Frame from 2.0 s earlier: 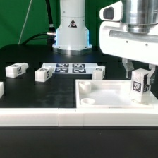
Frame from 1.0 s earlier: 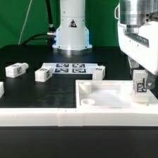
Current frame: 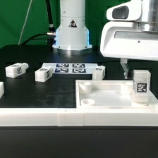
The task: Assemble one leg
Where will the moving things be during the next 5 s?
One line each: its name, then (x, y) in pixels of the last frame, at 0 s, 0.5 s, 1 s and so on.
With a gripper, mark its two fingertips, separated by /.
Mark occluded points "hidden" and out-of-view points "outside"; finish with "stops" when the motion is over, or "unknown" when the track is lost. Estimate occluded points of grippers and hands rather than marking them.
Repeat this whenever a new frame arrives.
gripper: (132, 78)/outside (129, 81)/outside (136, 80)/(150, 80) (135, 80)/(149, 82) (136, 80)/(147, 83) (139, 79)/(143, 84) (138, 78)/(143, 85) (134, 77)/(153, 86) (133, 78)/outside (131, 80)/outside (137, 81)/(151, 82)

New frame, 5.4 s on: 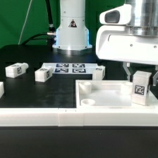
gripper: (136, 81)/(150, 83) (138, 81)/(148, 85) (144, 82)/(147, 86) (146, 82)/(147, 86) (140, 79)/(153, 89) (134, 80)/outside (127, 82)/outside (134, 83)/(149, 84) (134, 83)/(147, 85) (135, 82)/(144, 86) (139, 81)/(140, 86)

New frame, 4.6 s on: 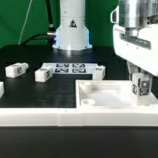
gripper: (136, 82)/(143, 86) (141, 81)/(140, 86) (141, 81)/(140, 86) (138, 79)/(147, 88) (132, 80)/(156, 87) (126, 80)/(157, 84) (126, 81)/(153, 84) (132, 82)/(146, 84) (135, 81)/(146, 85) (138, 81)/(142, 85) (139, 81)/(139, 85)

